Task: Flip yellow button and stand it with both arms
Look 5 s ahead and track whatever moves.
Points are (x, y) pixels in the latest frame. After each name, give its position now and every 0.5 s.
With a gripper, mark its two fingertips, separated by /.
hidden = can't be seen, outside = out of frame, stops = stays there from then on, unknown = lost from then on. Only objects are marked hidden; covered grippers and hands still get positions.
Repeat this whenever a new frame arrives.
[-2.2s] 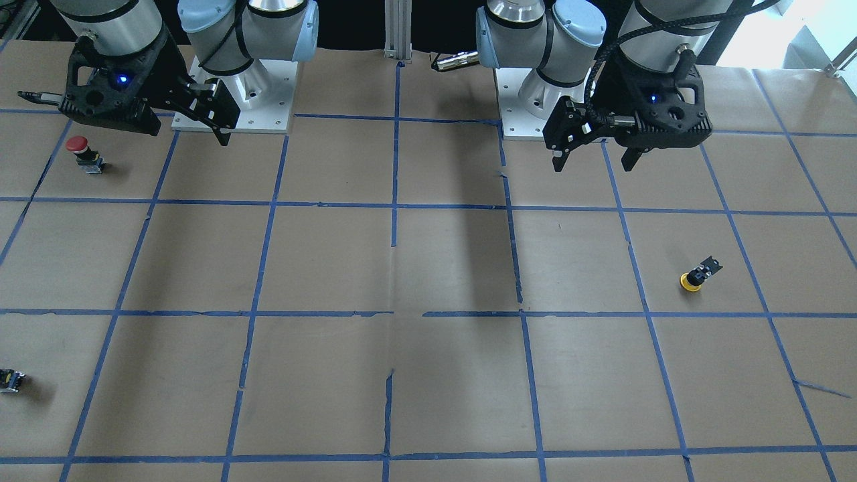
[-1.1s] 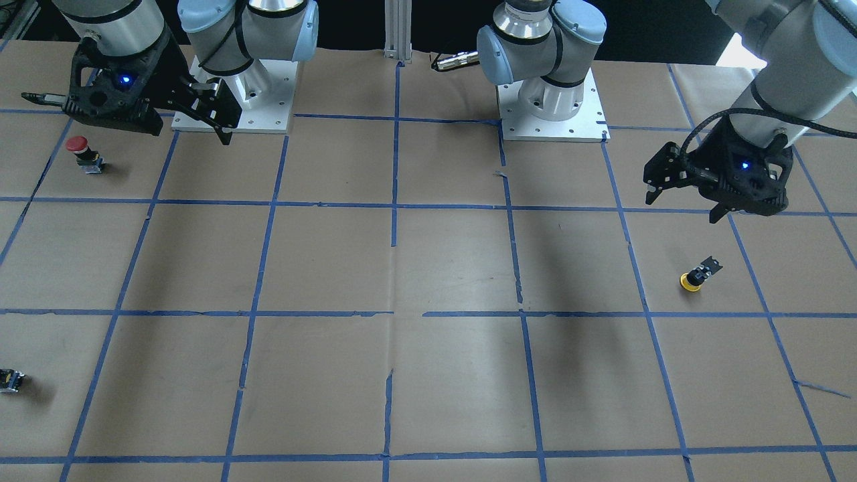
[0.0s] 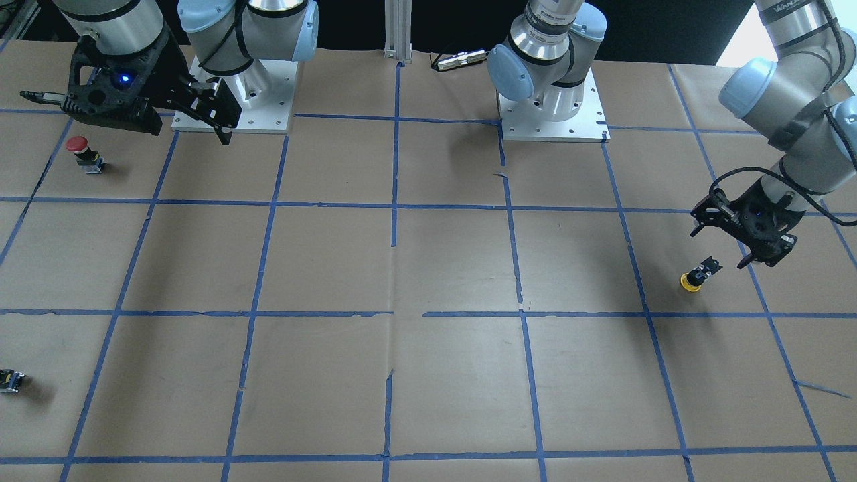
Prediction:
yellow push button: (700, 274) (700, 274) (699, 274) (670, 268) (642, 262) (579, 232) (510, 197) (441, 163) (413, 142) (407, 137) (407, 137)
robot's left gripper: (737, 265)/(694, 236) (730, 283)/(691, 252) (720, 282)/(692, 259) (703, 279)/(689, 268) (662, 265)/(648, 254) (590, 245)/(578, 233) (501, 205)/(490, 191) (455, 167)/(449, 152) (425, 142)/(421, 126) stops
robot's right gripper: (226, 139)/(162, 130) (225, 138)/(162, 129) (225, 138)/(161, 129) (225, 138)/(162, 129) (225, 148)/(162, 139) (232, 162)/(176, 151) (261, 179)/(221, 163) (291, 198)/(271, 175) (322, 178)/(309, 154) (368, 153)/(352, 132) (390, 151)/(370, 130)

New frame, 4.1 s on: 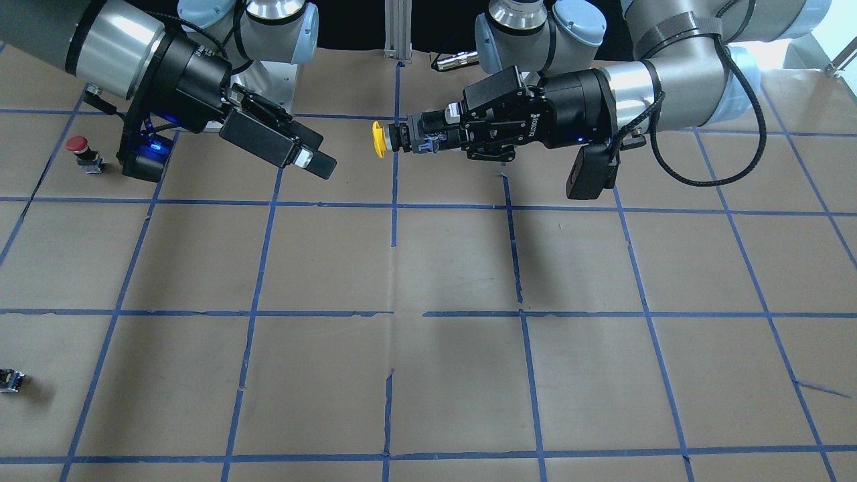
yellow push button: (407, 137) (407, 137) (407, 137) (407, 137) (407, 136) (406, 136) (378, 149) (350, 163) (312, 183) (240, 220) (140, 243)
robot's left gripper: (423, 141)/(420, 125) (423, 141)/(420, 125) (422, 140)/(420, 123) (422, 139)/(419, 123) (422, 139)/(419, 122) (422, 139)/(419, 122) (423, 141)/(420, 123) (437, 152)/(431, 114) (465, 185)/(445, 156) (524, 225)/(488, 212) (582, 229)/(531, 225)
robot's right gripper: (331, 169)/(320, 146) (382, 150)/(363, 130) (391, 150)/(371, 129) (392, 146)/(375, 125) (394, 153)/(381, 134) (396, 151)/(387, 138) (395, 150)/(387, 139) (374, 161)/(369, 150) (282, 208)/(280, 196) (230, 232)/(215, 226) (138, 250)/(114, 250)

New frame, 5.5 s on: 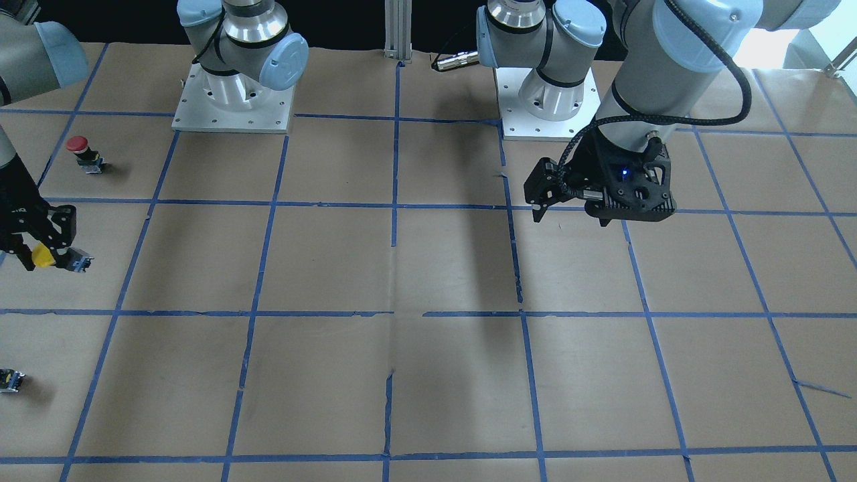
robot's left gripper: (597, 221)/(538, 217) (602, 213)/(541, 205) (603, 213)/(542, 204) (607, 215)/(545, 206) (609, 212)/(547, 205) (610, 210)/(549, 205) (612, 210)/(550, 205) (609, 203)/(548, 202) stops
robot's right gripper: (61, 263)/(34, 265) (58, 255)/(30, 259) (47, 262)/(19, 269) (42, 274)/(14, 280) (54, 272)/(27, 278) (60, 267)/(15, 277) (56, 254)/outside (46, 237)/outside (61, 221)/(1, 219) (135, 203)/(70, 197) (172, 170)/(108, 160)

